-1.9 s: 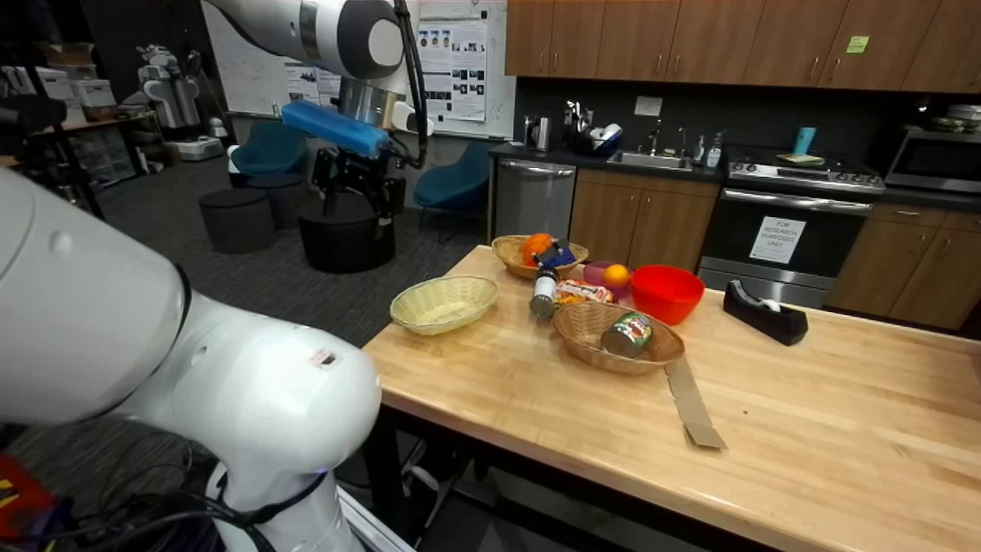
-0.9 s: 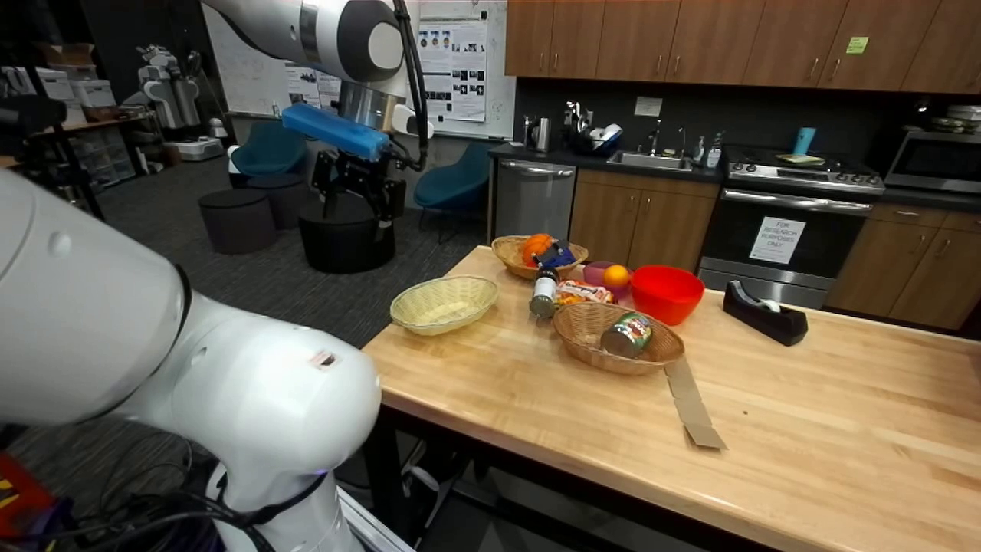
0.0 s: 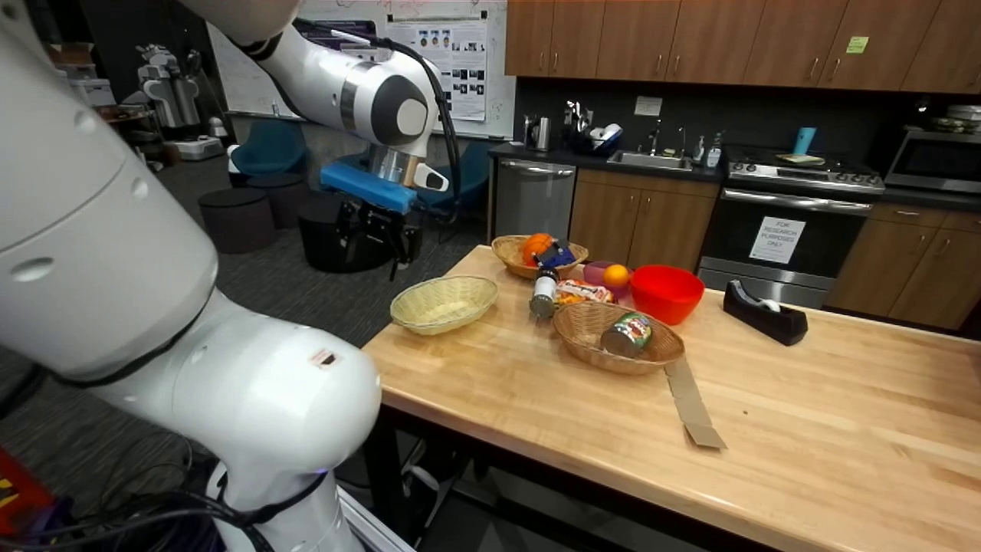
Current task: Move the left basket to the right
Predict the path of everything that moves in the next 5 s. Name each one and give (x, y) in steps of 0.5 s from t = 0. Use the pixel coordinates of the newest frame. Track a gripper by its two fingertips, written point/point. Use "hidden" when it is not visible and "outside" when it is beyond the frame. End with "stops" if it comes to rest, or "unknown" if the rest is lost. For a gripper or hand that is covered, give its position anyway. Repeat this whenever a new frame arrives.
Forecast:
pale yellow wicker basket: (444, 305) (444, 305) (444, 305) (444, 305) (444, 305) (446, 305) (469, 307) (478, 311) (494, 323) (496, 328) (495, 331)
gripper: (393, 281)/(351, 264) (409, 284)/(369, 269) (418, 282)/(388, 271) (415, 280)/(408, 277) (437, 292)/(437, 291) (476, 308)/(476, 308) (498, 324)/(498, 324) (502, 339)/(502, 339) (496, 347)/(496, 347) (496, 348)/(495, 347) (466, 334)/(466, 333)

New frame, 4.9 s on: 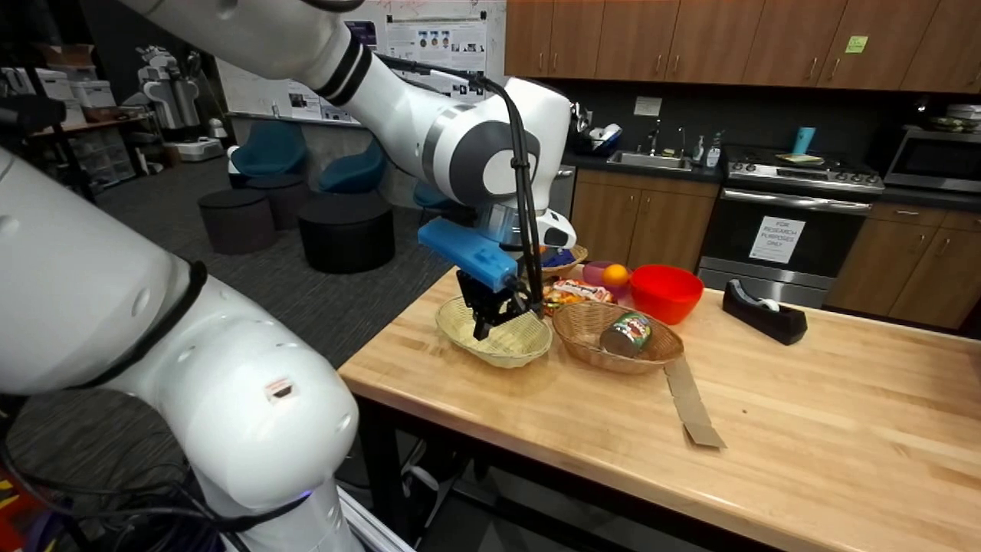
pale yellow wicker basket: (495, 331) (495, 331) (495, 331) (500, 332) (501, 333) (501, 333) (501, 333) (508, 334) (525, 340) (541, 347) (539, 347)
brown wicker basket: (618, 337) (618, 337) (618, 337) (618, 337) (618, 337) (618, 337) (618, 337) (623, 338) (637, 340) (651, 340) (651, 340)
green-labelled tin can: (627, 334) (627, 334) (627, 334) (627, 334) (627, 334) (627, 334) (627, 334) (629, 335) (643, 336) (658, 337) (660, 337)
gripper: (482, 339)/(482, 339) (425, 328)/(424, 328) (424, 325)/(424, 324) (437, 308)/(437, 308) (461, 313)/(461, 313) (475, 320)/(475, 320) (486, 317)/(486, 316) (517, 332)/(516, 331) (584, 353)/(584, 353) (633, 320)/(633, 319) (552, 329)/(552, 329)

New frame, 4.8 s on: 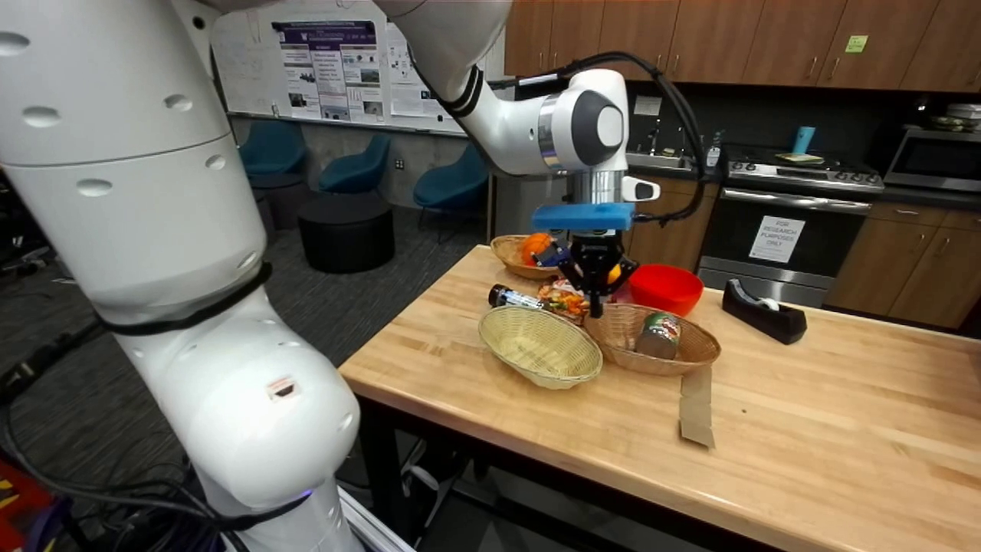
pale yellow wicker basket: (541, 347) (535, 348) (533, 349) (552, 351) (580, 359) (584, 360) (548, 350) (543, 348) (543, 348) (543, 348) (566, 338)
brown wicker basket: (651, 340) (651, 340) (653, 340) (662, 340) (682, 338) (685, 337) (685, 337) (685, 337) (685, 337) (685, 337) (694, 338)
green-labelled tin can: (659, 337) (660, 337) (661, 337) (662, 337) (685, 335) (690, 334) (690, 334) (690, 334) (690, 334) (690, 334) (698, 336)
cardboard strip: (696, 400) (697, 401) (697, 402) (699, 399) (710, 396) stops
gripper: (598, 318)/(597, 318) (496, 345)/(495, 345) (509, 347)/(508, 347) (594, 355)/(593, 354) (631, 352)/(631, 352) (553, 348)/(553, 347) (484, 326)/(483, 326) (481, 322)/(480, 322) (498, 327)/(498, 327) (534, 333)/(534, 332) (596, 349)/(595, 348)

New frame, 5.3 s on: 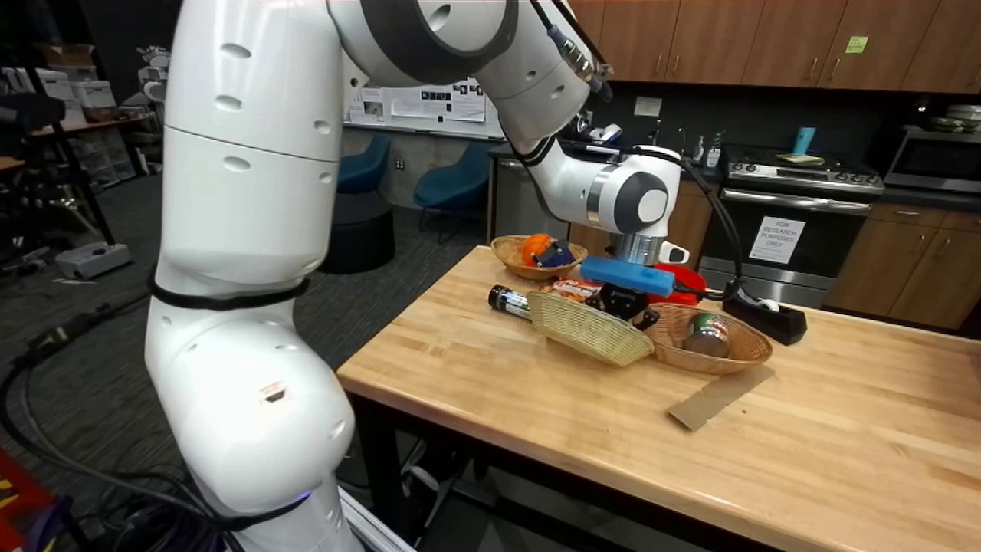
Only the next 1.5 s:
pale yellow wicker basket: (590, 328) (587, 323) (580, 325) (569, 336)
gripper: (612, 353)/(611, 353) (620, 347)/(619, 347) (594, 335)/(594, 335) (540, 295)/(540, 295)

